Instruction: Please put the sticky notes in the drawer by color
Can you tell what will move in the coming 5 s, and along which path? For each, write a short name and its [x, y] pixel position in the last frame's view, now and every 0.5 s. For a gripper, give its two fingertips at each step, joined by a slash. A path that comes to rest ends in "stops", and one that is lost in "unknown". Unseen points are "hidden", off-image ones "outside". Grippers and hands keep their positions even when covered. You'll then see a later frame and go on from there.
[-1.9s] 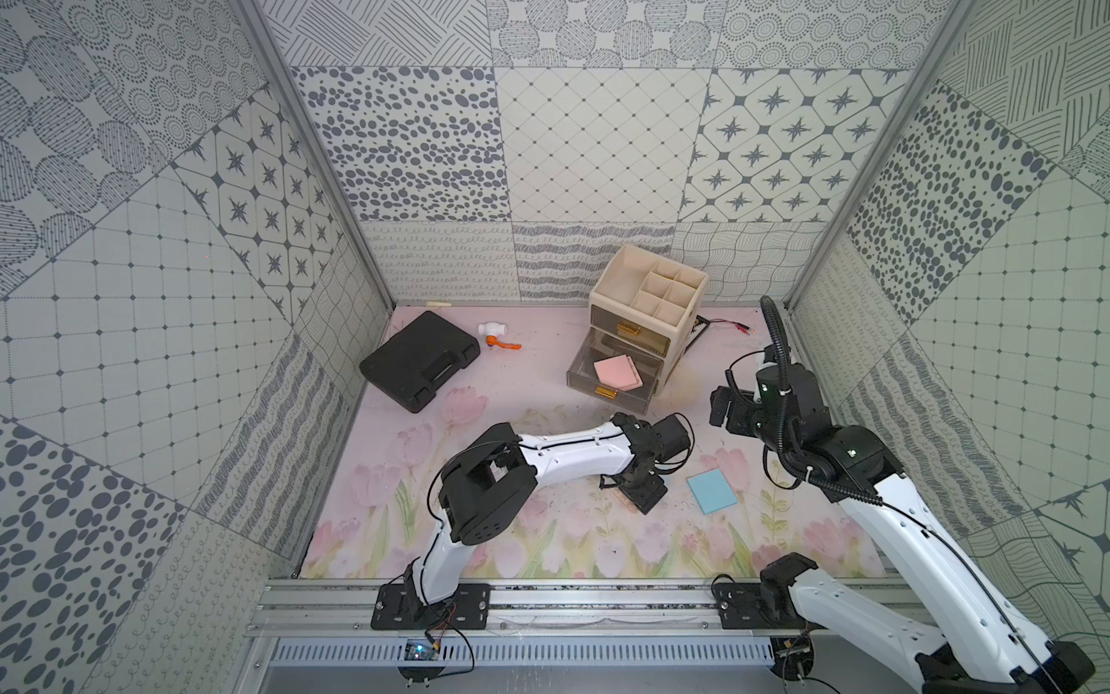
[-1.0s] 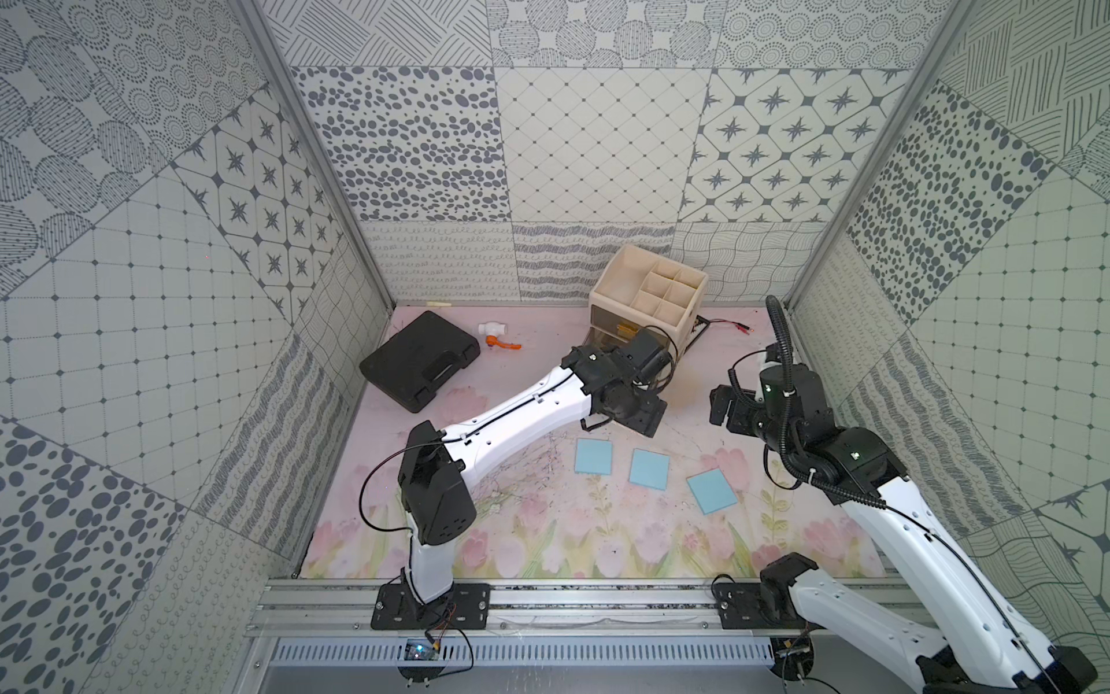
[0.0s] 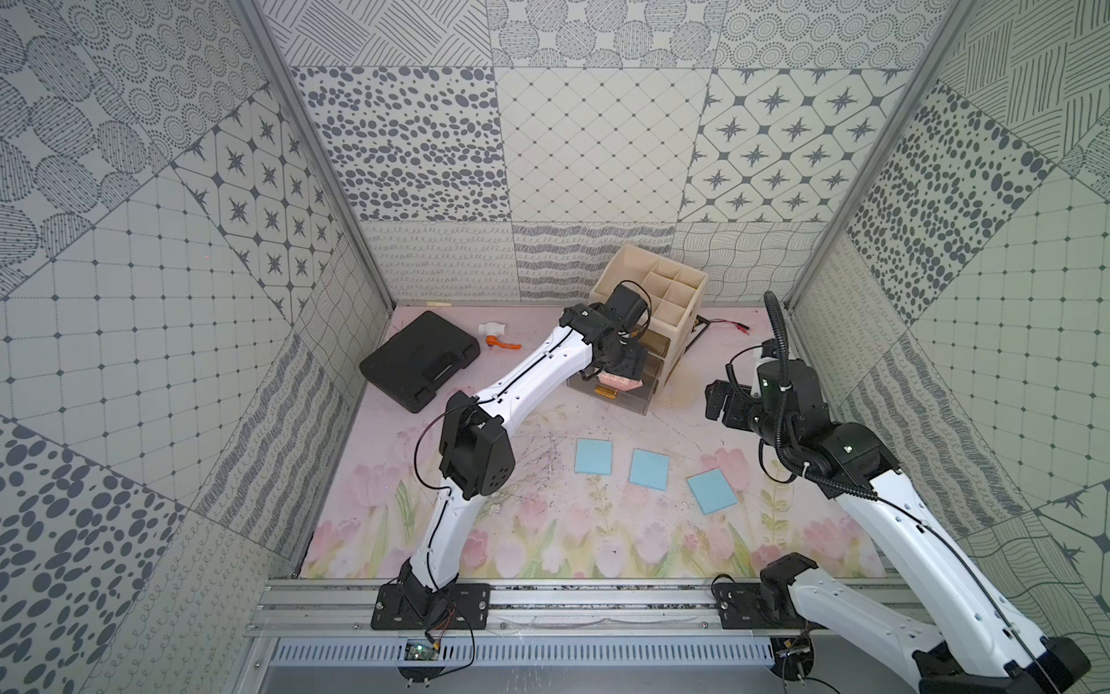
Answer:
translucent drawer with orange handle: [614, 373] [614, 373] [614, 373] [614, 373] [614, 373] [614, 373] [616, 376] [624, 383] [628, 396] [628, 399] [625, 389]
pink sticky note pad: [621, 375] [617, 373] [617, 373] [617, 373] [617, 373] [617, 373] [620, 376] [626, 383] [629, 396] [630, 399] [626, 389]
robot's left gripper: [600, 360]/[637, 369] [591, 347]/[633, 356] [552, 355]/[596, 358] [531, 379]/[576, 380] [528, 384]/[572, 384] [534, 403]/[571, 399] [535, 400]/[572, 394] [534, 411]/[570, 404] [584, 450]/[591, 450] [604, 442]/[608, 443] [605, 414]/[609, 414]
robot's right gripper: [708, 389]/[757, 398] [702, 382]/[750, 391] [690, 294]/[731, 307] [685, 275]/[712, 289] [673, 295]/[699, 308] [674, 284]/[699, 297] [678, 299]/[692, 305] [682, 299]/[686, 301] [679, 309]/[684, 310] stops

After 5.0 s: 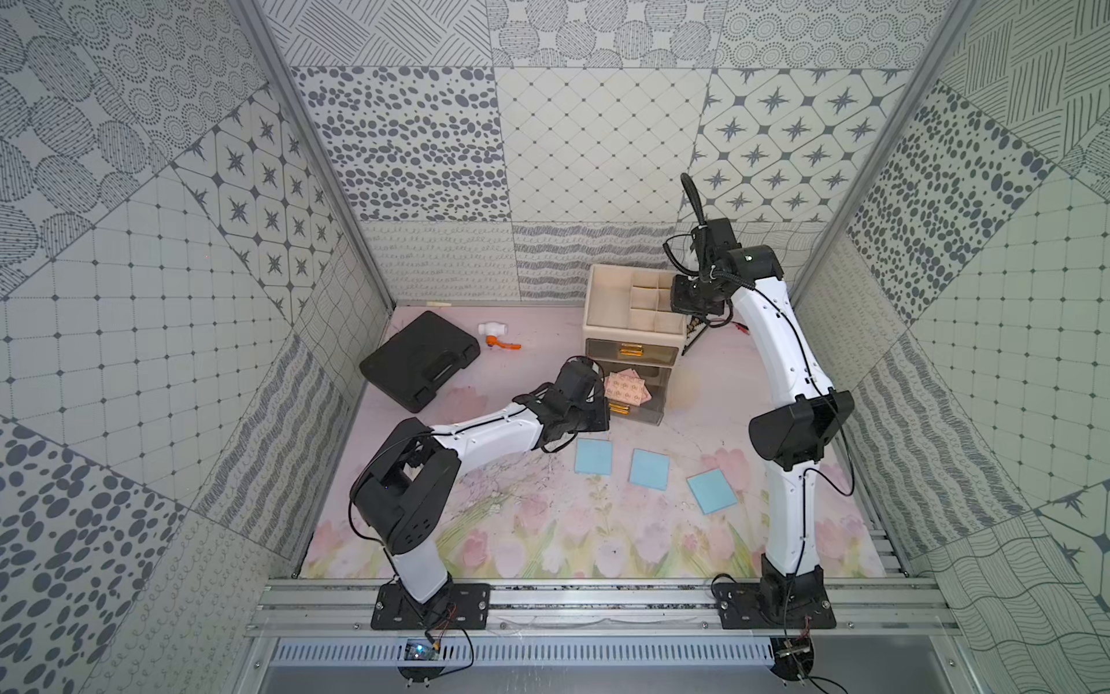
beige drawer organizer: [635, 331] [636, 331] [638, 333] [640, 333] [638, 333] [635, 336] [626, 345] [625, 348] stops
translucent drawer with orange handle: [624, 389] [630, 385] [636, 378] [638, 374] [635, 366] [632, 363] [624, 371] [623, 373] stops
translucent drawer with orange handle: hidden hidden [633, 390] [633, 390] [629, 390] [626, 393] [621, 403] [620, 404] [618, 405] [616, 407] [609, 406]
pink sticky note pad: [626, 389] [631, 385] [638, 375] [640, 370] hidden hidden hidden hidden hidden hidden hidden
robot's left gripper: [605, 413]/[609, 413] [613, 412]/[617, 412] [622, 399]/[626, 399] [622, 396]/[627, 397] [621, 392]/[628, 393] [621, 384]/[628, 385] [639, 398]/[647, 400] [646, 400]/[647, 400] [647, 392]/[648, 392] [649, 381]/[652, 382] [598, 384]/[620, 384]
robot's right gripper: [674, 308]/[678, 309] [675, 306]/[679, 306] [678, 308]/[682, 308] [680, 312]/[684, 312] [675, 313]/[679, 313] [681, 313]/[685, 314] [664, 320]/[668, 321] stops

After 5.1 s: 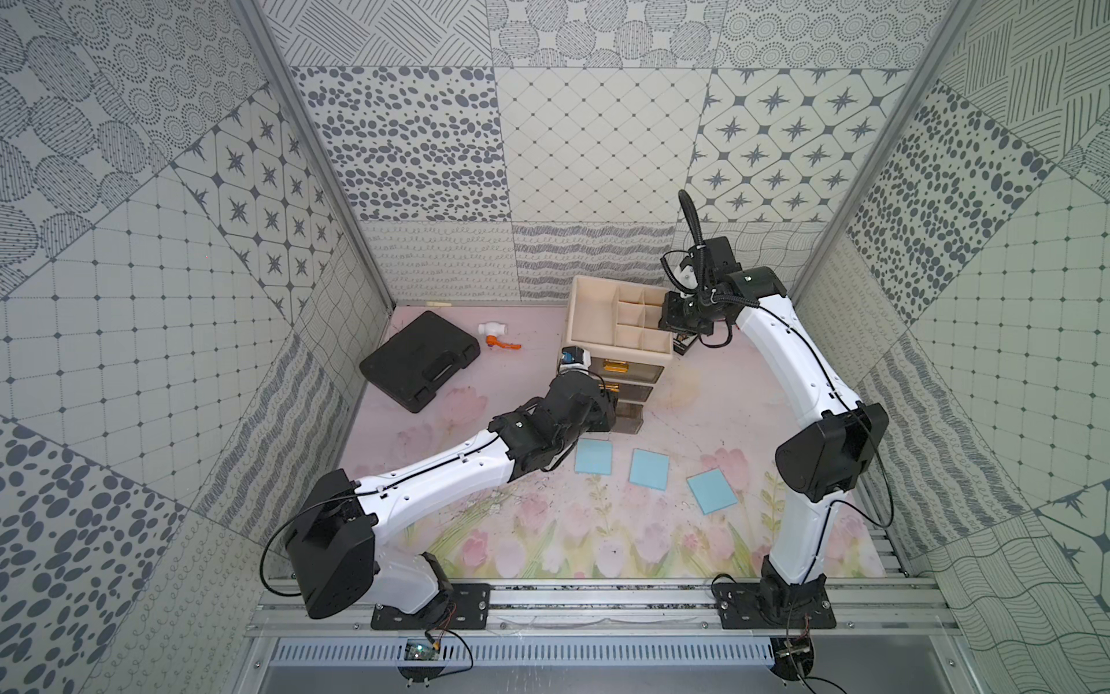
robot's left gripper: [593, 395]/[615, 394] [568, 414]/[593, 400] [573, 427]/[591, 413] [564, 456]/[577, 443] [572, 438]/[582, 426] [579, 424]/[586, 415] stops
robot's right gripper: [657, 326]/[661, 327] [651, 324]/[655, 326] [632, 321]/[647, 327] stops

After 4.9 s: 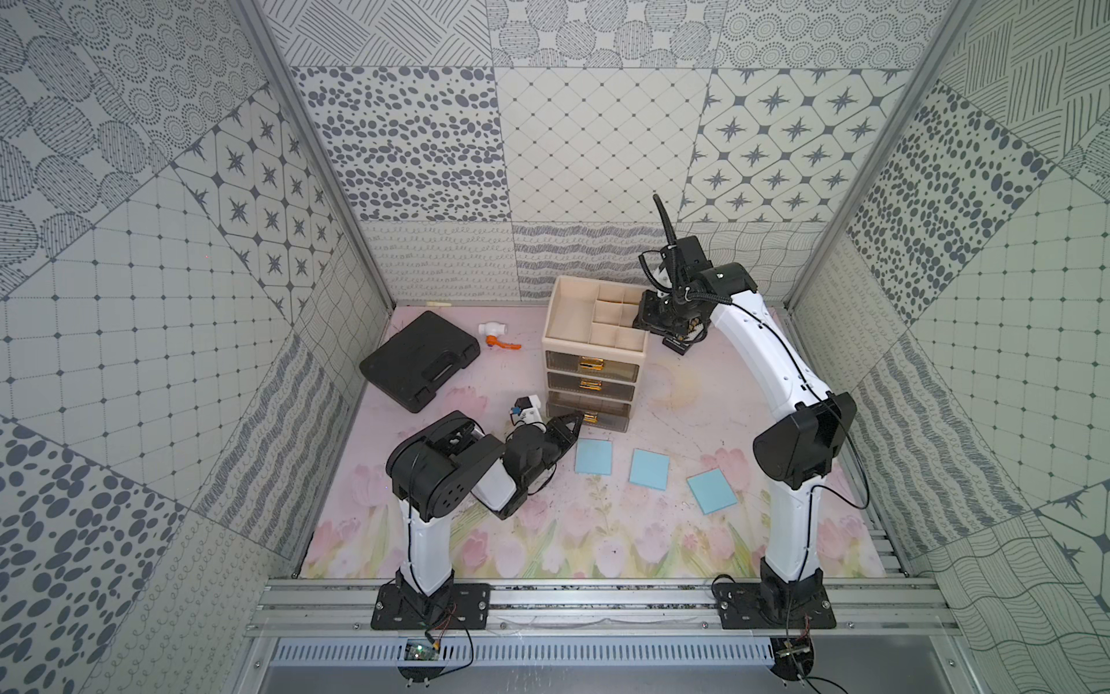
beige drawer organizer: [597, 347] [593, 349] [595, 345] [593, 343] [591, 342] [593, 341] [597, 334] [598, 330] [592, 328] stops
translucent drawer with orange handle: [593, 370] [591, 371] [591, 368] [590, 365] [590, 364] [592, 364] [593, 359] [592, 353] stops
robot's left gripper: [580, 419]/[582, 416] [577, 423]/[579, 420] [576, 424]/[578, 421] [574, 434]/[576, 431] [575, 443]/[577, 440] [572, 448]/[574, 445] [579, 438]/[581, 434] [577, 435]/[579, 432] [573, 443]/[582, 429] [577, 426]/[593, 411] [558, 435]/[597, 432]
robot's right gripper: [632, 325]/[644, 329] [631, 326]/[641, 329] [634, 325]/[642, 327] [634, 323]/[642, 325] [633, 320]/[641, 322] [634, 320]/[642, 322] [637, 313]/[643, 316] [637, 309]/[644, 311] [623, 301]/[641, 308] [615, 299]/[651, 313] [633, 297]/[673, 309]

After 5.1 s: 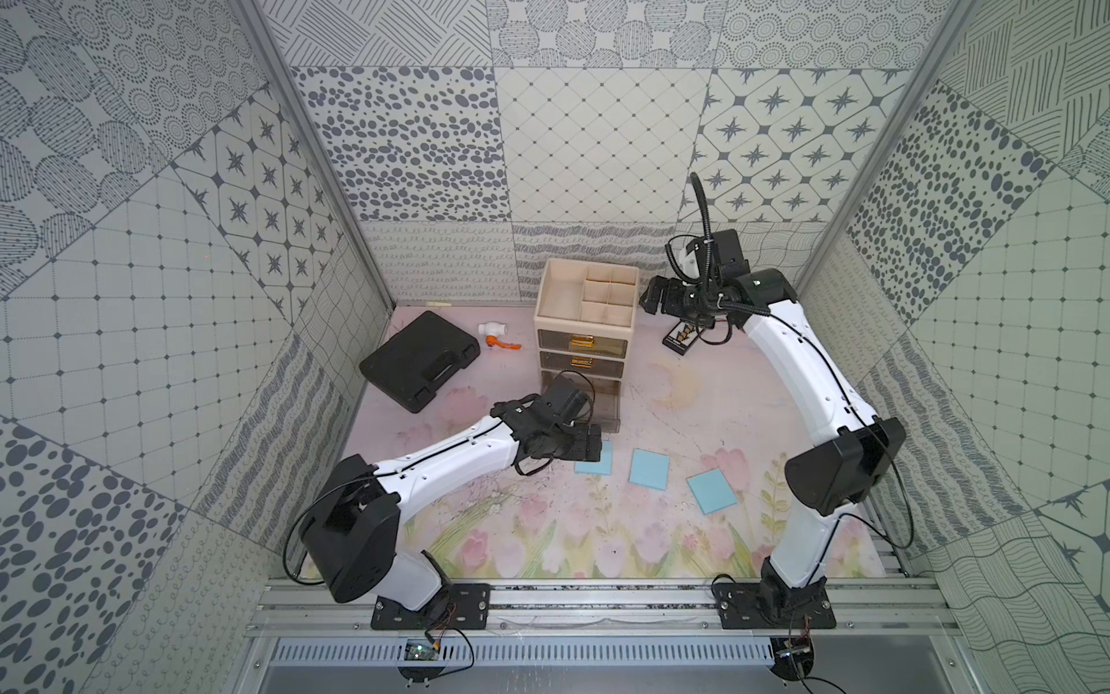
blue sticky note pad: [593, 456] hidden hidden hidden hidden hidden hidden hidden [579, 406] [576, 392] hidden
robot's left gripper: [558, 445]/[599, 446] [560, 464]/[601, 479] [571, 461]/[612, 476] [577, 462]/[618, 474] [576, 461]/[615, 469] [575, 461]/[607, 467] [571, 459]/[606, 465] [565, 426]/[601, 426] [563, 405]/[597, 402] [559, 398]/[598, 394] [575, 412]/[617, 415]
robot's right gripper: [642, 301]/[682, 312] [684, 335]/[725, 348] [690, 349]/[731, 363] [688, 360]/[729, 373] [687, 364]/[729, 377] [688, 367]/[729, 379] [688, 365]/[729, 378] [690, 363]/[731, 377] [692, 363]/[733, 376] [693, 363]/[734, 376] [701, 370]/[744, 382]

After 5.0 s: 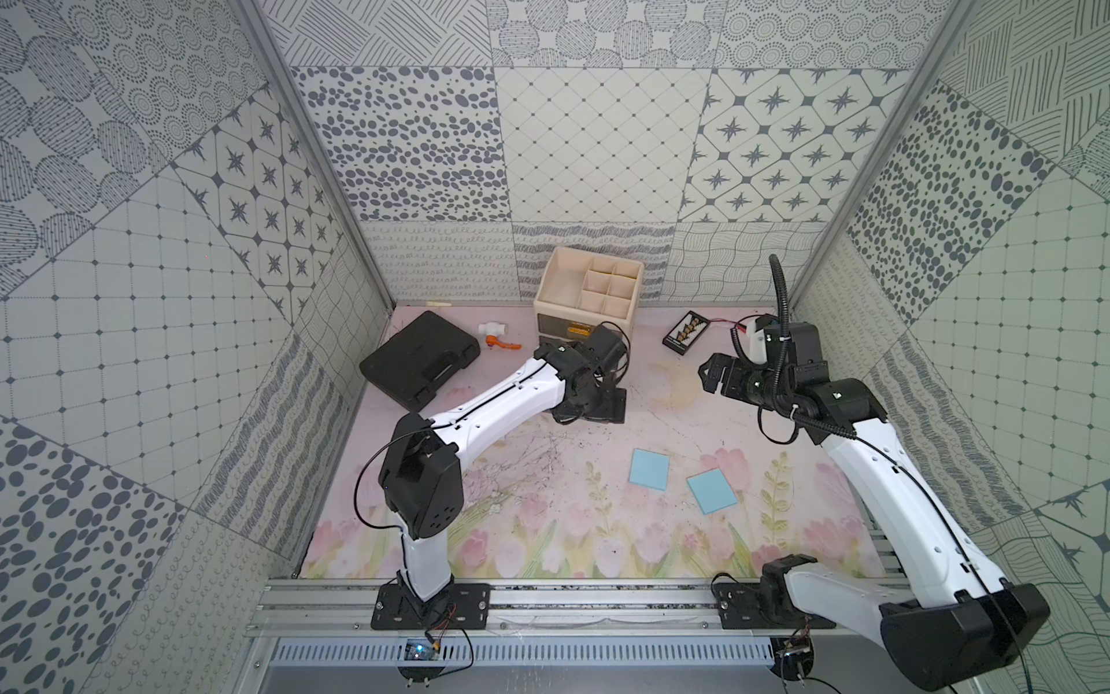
blue sticky note pad: [649, 468] [649, 468] [649, 468] [649, 468] [649, 468] [645, 472] [643, 463] [610, 413] [582, 400] [579, 393] [578, 387]
robot's left gripper: [575, 412]/[617, 415] [598, 461]/[642, 473] [622, 469]/[665, 483] [630, 461]/[672, 475] [628, 462]/[669, 476] [630, 465]/[663, 476] [626, 453]/[661, 464] [593, 406]/[629, 408] [560, 395]/[594, 391] [558, 392]/[593, 385] [559, 388]/[597, 377]
robot's right gripper: [701, 370]/[744, 382] [715, 399]/[761, 414] [718, 410]/[765, 425] [718, 411]/[765, 426] [718, 413]/[765, 427] [716, 412]/[763, 426] [714, 410]/[760, 424] stops

